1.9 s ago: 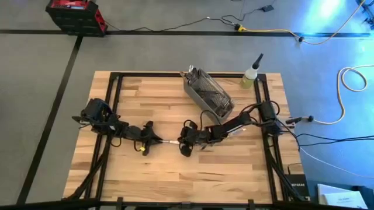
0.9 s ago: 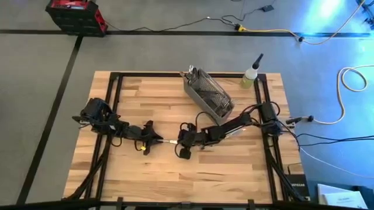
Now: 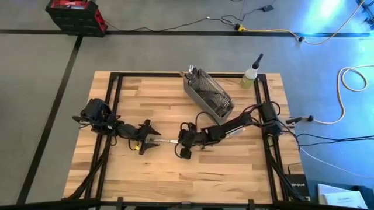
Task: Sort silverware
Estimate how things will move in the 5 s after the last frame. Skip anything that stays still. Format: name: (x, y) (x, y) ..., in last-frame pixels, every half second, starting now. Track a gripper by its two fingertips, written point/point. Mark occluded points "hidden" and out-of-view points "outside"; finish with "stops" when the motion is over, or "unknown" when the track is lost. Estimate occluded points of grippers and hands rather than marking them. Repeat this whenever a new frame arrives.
silver table knife: (171, 141) (171, 141) (171, 141) (172, 142) (177, 145) (181, 147) stops
left gripper: (161, 135)/(160, 145) (159, 134)/(159, 145) (160, 135)/(160, 146) (166, 138)/(165, 150) (169, 140)/(167, 151) (171, 141)/(169, 152) (173, 143)/(170, 155) (171, 139)/(169, 150) (169, 135)/(168, 146) (168, 138)/(167, 149) (169, 142)/(168, 148)
right gripper: (179, 140)/(179, 143) (179, 140)/(179, 143) (180, 140)/(180, 144) (181, 141)/(181, 145) (185, 144)/(185, 148) (189, 146)/(189, 149) (190, 144)/(192, 147) (190, 147)/(190, 149) stops

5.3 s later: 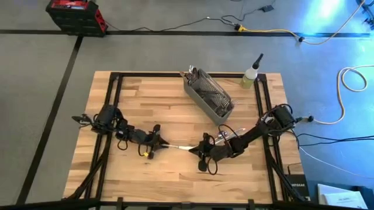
silver table knife: (181, 147) (181, 150) (181, 150) (181, 148) (180, 144) (179, 140) (177, 136) (177, 135) (177, 136) (177, 137) (177, 139)
left gripper: (169, 144)/(169, 147) (169, 146)/(169, 149) (170, 147)/(169, 149) (169, 146)/(168, 148) (167, 143)/(166, 146) (168, 140)/(167, 143) (169, 137)/(167, 140) (169, 136)/(168, 139) (169, 136)/(168, 139) (167, 138)/(166, 141) (168, 135)/(167, 143)
right gripper: (189, 150)/(189, 152) (183, 155)/(183, 157) (192, 173)/(192, 175) (198, 181)/(198, 184) (196, 172)/(195, 175) (187, 155)/(185, 161) (178, 139)/(175, 147) (173, 132)/(170, 142) (172, 134)/(169, 140) (170, 136)/(169, 140) (169, 138)/(167, 141)

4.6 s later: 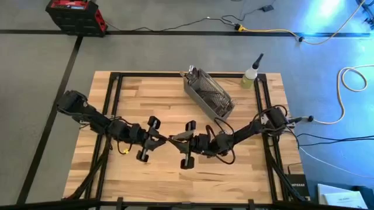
silver table knife: (176, 138) (180, 139) (196, 132) (207, 107) (208, 96) (208, 91) stops
silver spoon: (214, 141) (214, 141) (214, 141) (214, 141) (214, 141) (214, 141) (214, 141) (214, 141) (214, 141) (214, 140) (203, 131)
left gripper: (167, 138)/(166, 141) (169, 134)/(166, 144) (170, 134)/(167, 148) (174, 138)/(171, 151) (175, 141)/(173, 154) stops
right gripper: (169, 136)/(168, 139) (171, 137)/(169, 140) (181, 126)/(179, 129) (190, 98)/(188, 101) (193, 86)/(190, 90) (199, 93)/(197, 102) (205, 127)/(207, 136) (207, 139)/(212, 149) (208, 139)/(213, 146) (210, 140)/(213, 144) (205, 129)/(208, 131)

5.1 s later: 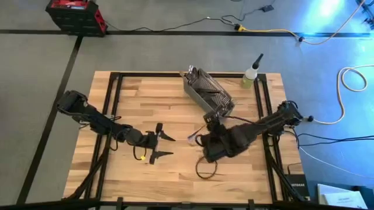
silver spoon: (200, 130) (204, 100) (208, 71) (206, 60) (201, 62) (198, 64) (196, 67) hidden hidden hidden hidden
right gripper: (204, 126)/(206, 128) (203, 102)/(205, 105) (202, 78)/(204, 81) (199, 69)/(202, 71) (196, 69)/(199, 71) (195, 70)/(197, 72) (194, 71)/(196, 73) (193, 72)/(195, 74) (193, 75)/(195, 78) (193, 78)/(196, 81) (193, 80)/(196, 83)

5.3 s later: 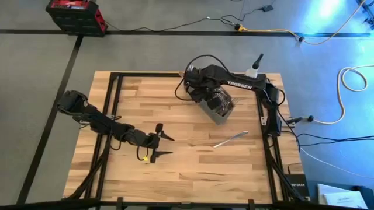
left gripper: (175, 141)/(173, 153) (175, 141)/(173, 153) (175, 141)/(173, 153) (175, 140)/(173, 152) (175, 140)/(173, 152) (175, 141)/(173, 153) (175, 141)/(173, 153) (183, 143)/(182, 155) (190, 146)/(189, 158) (197, 148)/(196, 160) (197, 150)/(196, 162)
right gripper: (193, 79)/(196, 82) (192, 78)/(197, 85) (191, 75)/(196, 82) (192, 74)/(196, 82) (190, 72)/(195, 81) (186, 71)/(191, 80) (188, 71)/(192, 80) (196, 107)/(202, 118) (210, 125)/(211, 136) (225, 142)/(221, 154) (233, 136)/(228, 143)

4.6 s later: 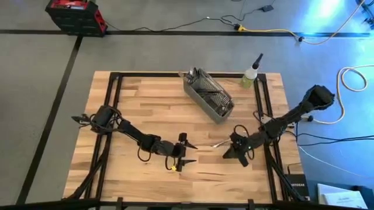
silver table knife: (231, 139) (231, 139) (231, 139) (229, 140) (215, 145) (193, 150) (179, 152) (176, 155) (178, 153) stops
left gripper: (198, 149)/(197, 160) (197, 150)/(196, 162) (197, 150)/(196, 162) (196, 152)/(195, 164) (187, 148)/(186, 160) (167, 140)/(167, 151) (155, 153)/(153, 164) (160, 153)/(161, 165) (162, 157)/(164, 168) (164, 154)/(165, 165) (165, 151)/(167, 162)
right gripper: (228, 146)/(223, 157) (233, 136)/(230, 142) (236, 135)/(237, 138) (236, 135)/(237, 137) (222, 139)/(224, 142) (201, 143)/(203, 146) (189, 146)/(191, 148) stops

